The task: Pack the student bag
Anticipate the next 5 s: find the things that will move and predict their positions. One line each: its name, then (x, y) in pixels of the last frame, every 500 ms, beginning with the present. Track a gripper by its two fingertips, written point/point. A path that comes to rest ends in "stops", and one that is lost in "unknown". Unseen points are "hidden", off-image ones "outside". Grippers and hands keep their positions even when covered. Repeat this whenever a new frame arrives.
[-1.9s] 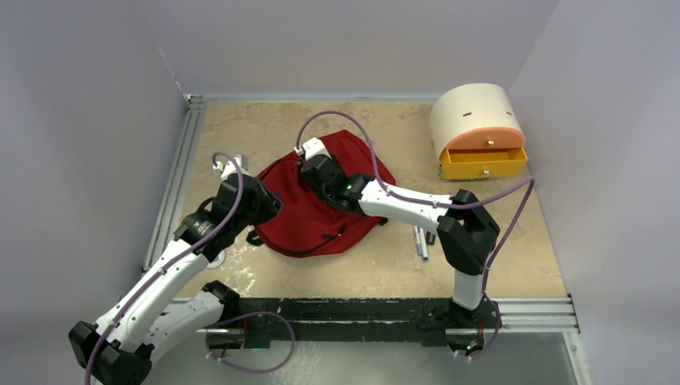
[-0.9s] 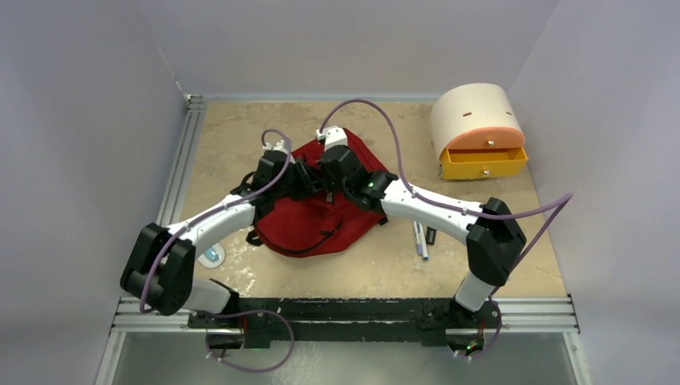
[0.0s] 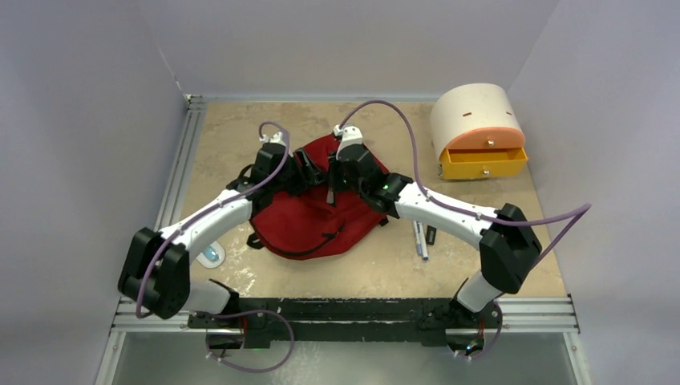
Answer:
black highlighter with blue cap: (431, 231) (431, 231) (431, 231) (431, 231) (431, 231) (429, 228) (431, 222) (408, 208) (361, 189) (354, 183) (338, 181)
white marker with blue cap: (422, 236) (422, 236) (422, 236) (422, 236) (422, 236) (417, 236) (410, 236) stops
white pen with lavender cap: (417, 235) (417, 235) (417, 235) (417, 235) (417, 235) (412, 235) (404, 234) stops
robot's left gripper: (312, 183)/(325, 176) (292, 186)/(305, 180) (289, 189)/(301, 184) (289, 192)/(301, 187) (289, 192)/(301, 187) (290, 194)/(302, 189) (290, 195)/(302, 190) (309, 192)/(319, 189) (345, 191)/(354, 190) (349, 191)/(355, 190) (351, 191)/(353, 191)
robot's right gripper: (327, 175)/(329, 174) (333, 168)/(344, 168) (407, 186)/(427, 200) (425, 198)/(445, 216) (426, 212)/(442, 227) (427, 212)/(439, 224) (434, 217)/(437, 219) (432, 181)/(436, 184) (362, 177)/(365, 179) (353, 169)/(355, 172) (351, 166)/(359, 175)

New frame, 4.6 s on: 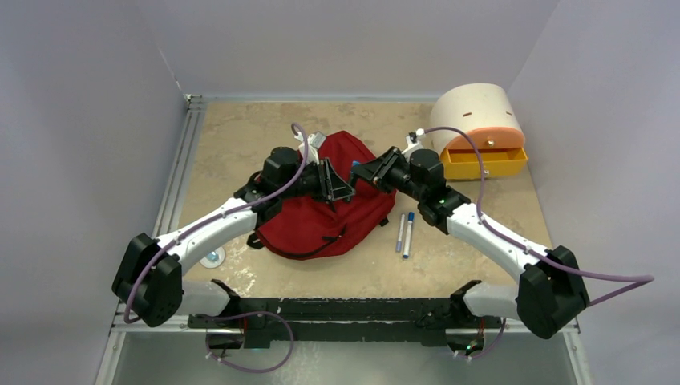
black highlighter with blue cap: (353, 182) (333, 181) (304, 182) (279, 187) (280, 189) (291, 192) (310, 192) hidden hidden hidden hidden
robot's left gripper: (351, 191)/(354, 191) (350, 191)/(352, 191) (295, 187)/(298, 185) (282, 200)/(285, 198) (283, 200)/(286, 198) (295, 200)/(298, 199) (317, 202)/(319, 200) (325, 189)/(327, 188) (330, 178)/(333, 177) (316, 179)/(330, 176) (300, 190)/(311, 188)
robot's right gripper: (353, 170)/(355, 172) (351, 164)/(362, 173) (334, 163)/(351, 165) (302, 191)/(321, 183) (317, 184)/(333, 178) (328, 180)/(329, 180) (334, 171)/(334, 171) (332, 171)/(332, 171) (331, 173)/(331, 173) (332, 175)/(333, 175) (335, 175)/(343, 174)

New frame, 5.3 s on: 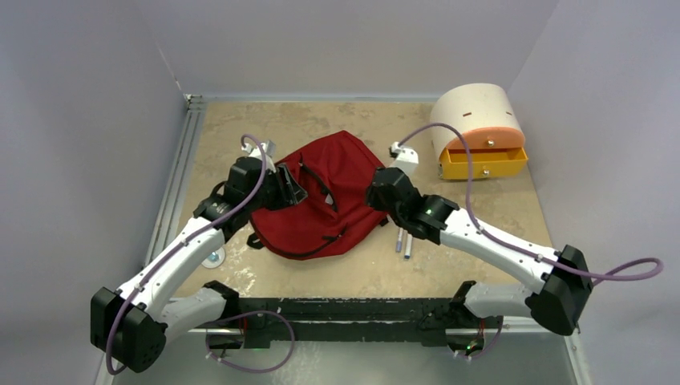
white marker with blue cap: (409, 235) (409, 235) (409, 235) (409, 235) (408, 235) (402, 230) (377, 210) (352, 189) (337, 181) (329, 184) (288, 192)
robot's left gripper: (294, 196)/(306, 193) (297, 198)/(308, 195) (297, 198)/(308, 195) (297, 198)/(307, 195) (297, 198)/(307, 195) (297, 198)/(308, 195) (309, 194)/(319, 192) (338, 190)/(347, 189) (345, 185)/(347, 184) (335, 189)/(338, 188) (285, 195)/(289, 194)
robot's right gripper: (368, 190)/(377, 191) (407, 211)/(421, 218) (407, 218)/(419, 224) (410, 222)/(420, 228) (409, 225)/(417, 231) (411, 226)/(413, 227) (406, 198)/(407, 199) (349, 170)/(351, 171) (341, 168)/(342, 169) (340, 168)/(348, 171) (317, 172)/(335, 168)

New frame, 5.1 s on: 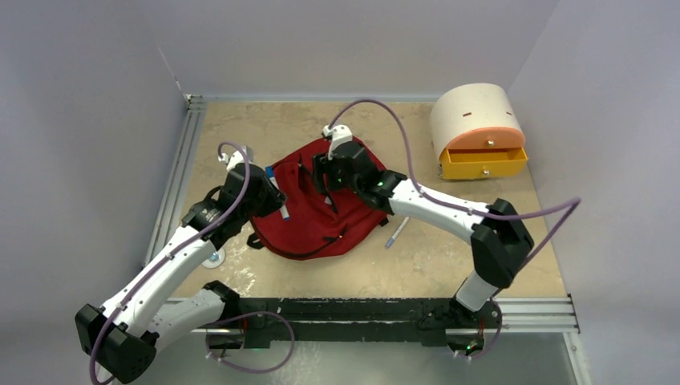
white marker with blue cap: (277, 194) (279, 200) (297, 198) (314, 200) (322, 197) hidden hidden hidden hidden (320, 183) (320, 183)
robot's left gripper: (281, 198)/(285, 196) (283, 204)/(287, 202) (307, 202)/(310, 201) (322, 203)/(325, 202) (327, 197)/(329, 195) (332, 177)/(334, 176) (329, 179)/(338, 175) (314, 178)/(322, 176) (298, 192)/(303, 190) stops
robot's right gripper: (312, 178)/(330, 171) (322, 186)/(332, 181) (329, 182)/(329, 182) (332, 171)/(332, 171) (332, 171)/(332, 171) (331, 173)/(331, 173) (331, 173)/(331, 173) (328, 174)/(330, 174) (342, 172)/(353, 173) (396, 201)/(409, 212) (400, 216)/(411, 225)

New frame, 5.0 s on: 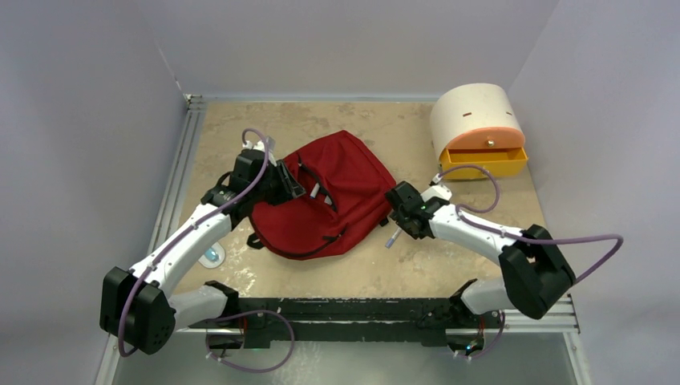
white pen with lavender cap: (397, 232) (397, 232) (387, 206) (377, 181) (360, 160) (339, 165) (328, 177) (325, 178) (321, 181) (305, 186) (290, 191)
robot's left gripper: (298, 192)/(304, 190) (300, 193)/(305, 191) (301, 193)/(306, 191) (307, 190)/(312, 187) (319, 180)/(327, 178) (323, 178)/(331, 176) (323, 178)/(330, 177) (325, 179)/(329, 179) (324, 180)/(325, 180) (296, 192)/(297, 192) (291, 192)/(292, 191)
robot's right gripper: (400, 216)/(411, 226) (399, 221)/(407, 227) (402, 223)/(404, 224) (408, 200)/(408, 200) (365, 149)/(365, 149) (341, 154)/(341, 154) (329, 165)/(329, 165) (324, 168)/(324, 168) (323, 168)/(327, 169) (319, 168)/(329, 167) (315, 188)/(329, 181)

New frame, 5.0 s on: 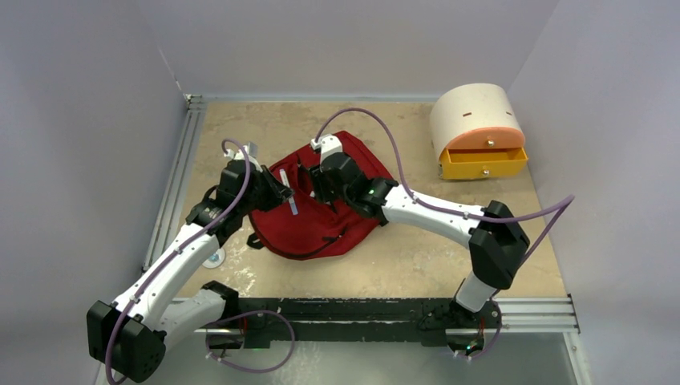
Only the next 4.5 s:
white pen with lavender cap: (289, 191) (290, 192) (294, 193) (305, 194) (314, 199) (322, 189) (327, 181) hidden hidden hidden
robot's left gripper: (291, 192)/(292, 191) (291, 193)/(292, 192) (297, 191)/(298, 191) (308, 194)/(310, 193) (316, 198)/(317, 198) (324, 189)/(325, 188) (330, 179)/(331, 178) (333, 175)/(334, 175) (328, 179)/(336, 175) (313, 184)/(318, 182)
robot's right gripper: (314, 188)/(329, 181) (317, 192)/(328, 186) (328, 185)/(328, 185) (328, 179)/(328, 179) (331, 173)/(331, 173) (328, 174)/(328, 174) (326, 176)/(326, 176) (326, 177)/(326, 177) stops

